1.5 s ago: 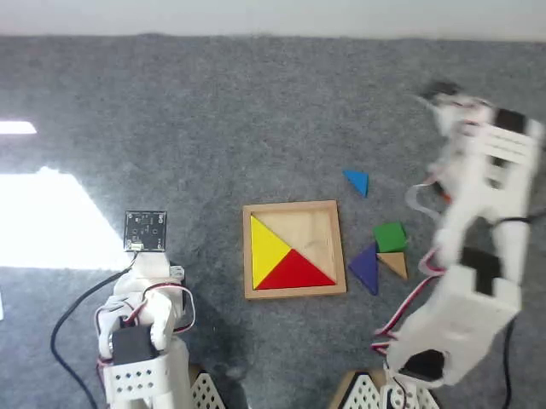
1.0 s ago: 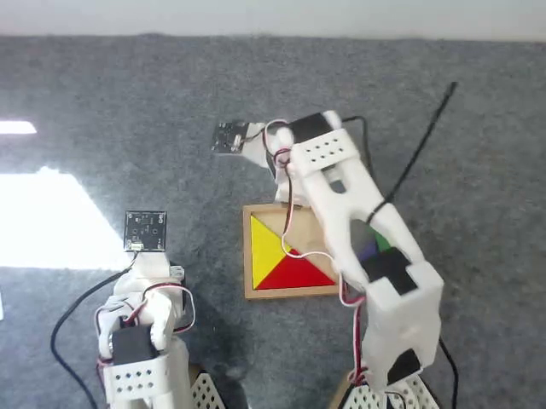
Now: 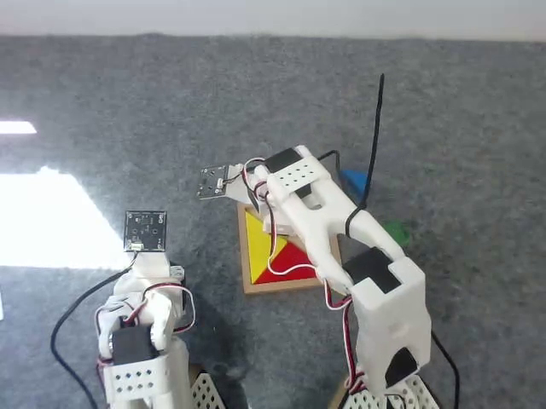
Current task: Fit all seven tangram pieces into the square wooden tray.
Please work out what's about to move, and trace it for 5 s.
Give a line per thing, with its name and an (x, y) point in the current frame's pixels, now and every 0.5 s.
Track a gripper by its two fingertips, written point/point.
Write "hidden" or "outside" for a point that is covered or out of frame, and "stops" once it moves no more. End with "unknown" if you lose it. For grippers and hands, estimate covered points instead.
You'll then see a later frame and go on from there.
right gripper: (286, 228)/(288, 205) (342, 234)/(350, 213) (398, 240)/(412, 222) (399, 268)/(410, 248) (393, 273)/(401, 251) (394, 271)/(401, 251) (396, 264)/(403, 246) (399, 264)/(409, 243) (403, 276)/(415, 257) (408, 256)/(420, 240) (413, 241)/(425, 227)

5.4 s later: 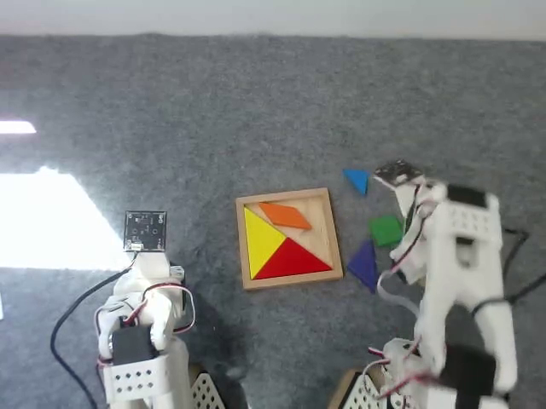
small tan triangle: hidden hidden hidden hidden hidden (388, 250) (376, 243) hidden hidden (411, 260) (406, 270)
right gripper: (409, 262)/(422, 247) (399, 267)/(416, 253) (411, 277)/(428, 265) (415, 279)/(431, 268) (411, 281)/(425, 273) (392, 255)/(404, 245) (384, 239)/(396, 229) (373, 248)/(385, 238) (367, 248)/(379, 237) (394, 239)/(408, 229) (413, 259)/(431, 249)

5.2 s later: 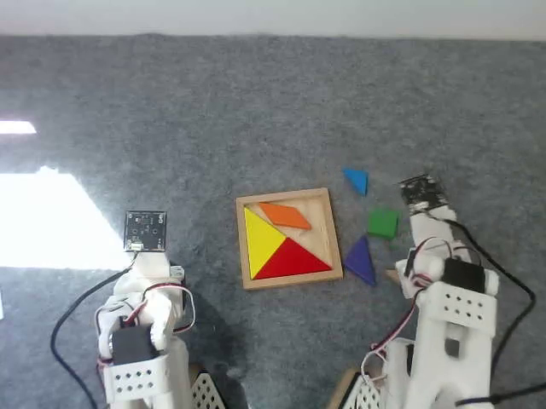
small tan triangle: (402, 277) hidden hidden hidden hidden hidden hidden (381, 287) (381, 287) (374, 276) (367, 266)
purple triangle: (361, 262) (361, 262) (361, 262) (361, 262) (361, 262) (360, 262) (357, 262) (357, 262) (357, 262) (354, 253) (351, 245)
right gripper: (414, 274)/(433, 265) (398, 291)/(415, 274) (393, 279)/(408, 266) (395, 272)/(409, 257) (392, 274)/(407, 258) (385, 271)/(399, 255) (386, 276)/(401, 261) (394, 288)/(409, 272) (385, 306)/(400, 289) (378, 290)/(392, 274) (376, 268)/(389, 254)

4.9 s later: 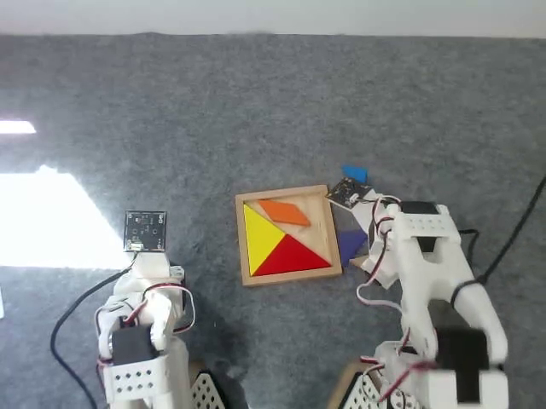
right gripper: (375, 271)/(387, 257) (381, 254)/(395, 239) (354, 220)/(368, 204) (352, 248)/(367, 231) (350, 276)/(366, 257) (359, 280)/(372, 264) (368, 284)/(379, 271) (363, 259)/(374, 247) (358, 234)/(369, 222) (348, 217)/(359, 205) (317, 227)/(328, 215)

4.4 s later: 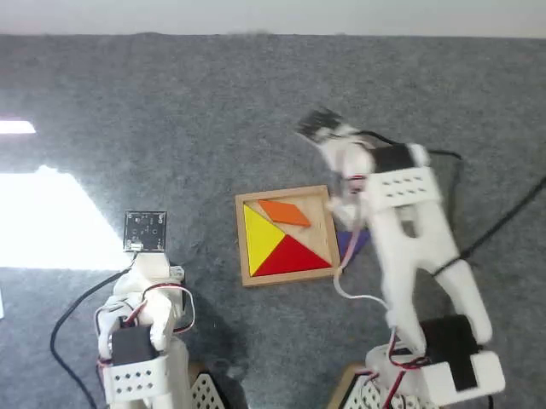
square wooden tray: (288, 236) (285, 240) (281, 245) (279, 247) stops
large yellow triangle: (260, 238) (257, 241) (254, 244) (252, 245) (252, 245) (252, 245) (251, 246) (249, 249) stops
large red triangle: (290, 258) (285, 263) (281, 267) (278, 270) stops
orange parallelogram: (284, 213) hidden hidden hidden (276, 222) (274, 222) (265, 218) (261, 219) stops
right gripper: (354, 215)/(365, 203) (323, 225)/(334, 213) (292, 235)/(303, 224) (279, 238)/(290, 227) (290, 233)/(301, 222) (286, 235)/(297, 224) (285, 230)/(299, 219) (338, 224)/(353, 211) (382, 217)/(399, 204) (369, 211)/(403, 216) (368, 216)/(397, 221)

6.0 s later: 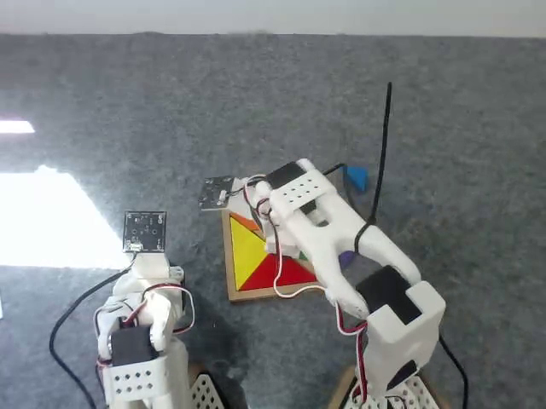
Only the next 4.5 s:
purple triangle: (351, 245) (351, 245) (351, 245) hidden hidden hidden hidden (355, 244) (364, 242) (374, 240)
right gripper: (290, 255)/(305, 233) (287, 253)/(302, 229) (284, 249)/(300, 225) (286, 236)/(305, 215) (288, 224)/(311, 205) (308, 231)/(333, 217) (328, 239)/(355, 229) (344, 242)/(372, 236) (355, 239)/(379, 237) (365, 237)/(387, 238)

